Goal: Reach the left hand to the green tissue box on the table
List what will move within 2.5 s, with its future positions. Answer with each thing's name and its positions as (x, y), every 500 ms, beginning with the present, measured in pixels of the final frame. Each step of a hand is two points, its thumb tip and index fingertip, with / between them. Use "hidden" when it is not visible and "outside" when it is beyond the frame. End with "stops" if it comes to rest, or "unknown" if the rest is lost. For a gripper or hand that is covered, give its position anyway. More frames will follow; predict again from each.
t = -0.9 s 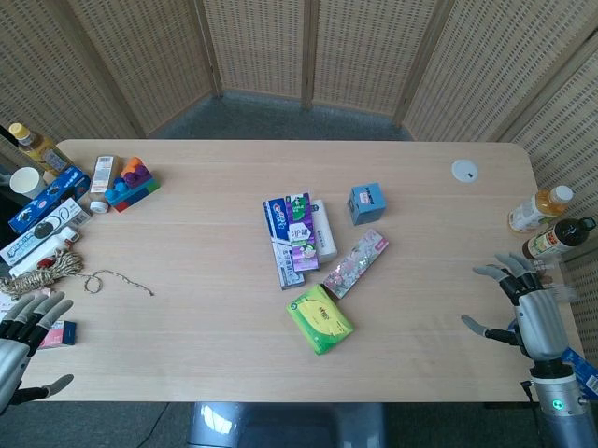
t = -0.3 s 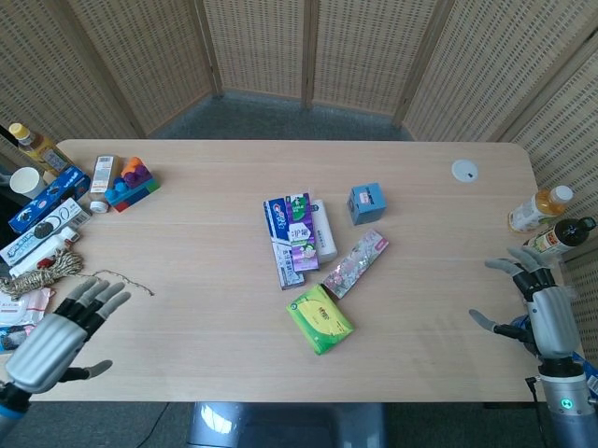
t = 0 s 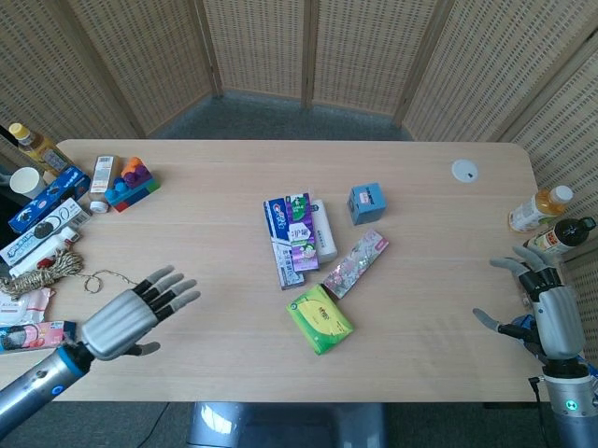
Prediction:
green tissue pack: (320, 318) (320, 318) (320, 318) (319, 318) (319, 312) (319, 303)
left hand: (159, 345)/(200, 294) (246, 332)/(287, 317) (292, 328)/(327, 316) (309, 328)/(338, 318) (318, 323)/(342, 311) (316, 315)/(340, 301)
right hand: (473, 310)/(490, 262) (483, 305)/(501, 258) (495, 300)/(517, 252) (493, 301)/(514, 253) (490, 303)/(510, 255) (487, 304)/(506, 257)

